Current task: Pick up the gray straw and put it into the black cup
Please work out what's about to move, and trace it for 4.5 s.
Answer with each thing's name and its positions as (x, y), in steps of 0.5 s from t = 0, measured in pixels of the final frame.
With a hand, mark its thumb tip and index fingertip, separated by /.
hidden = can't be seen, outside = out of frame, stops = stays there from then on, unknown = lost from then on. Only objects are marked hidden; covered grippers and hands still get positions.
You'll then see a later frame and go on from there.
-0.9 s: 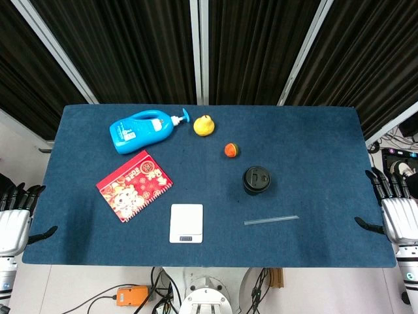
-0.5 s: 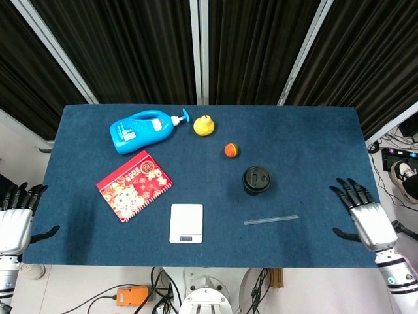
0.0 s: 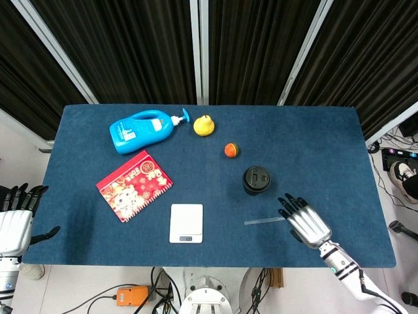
gray straw: (271, 220) (271, 220) (271, 220) (266, 217) (269, 192) (267, 168) (262, 169) (260, 170) (265, 173) (266, 176)
right robot hand: (291, 231)/(279, 211) (265, 222)/(256, 211) (263, 222)/(256, 212) (258, 221)/(254, 213) (259, 197)/(258, 188) (267, 172)/(265, 159) (262, 174)/(260, 162) (259, 175)/(258, 164) (265, 175)/(264, 166) (278, 174)/(277, 147)

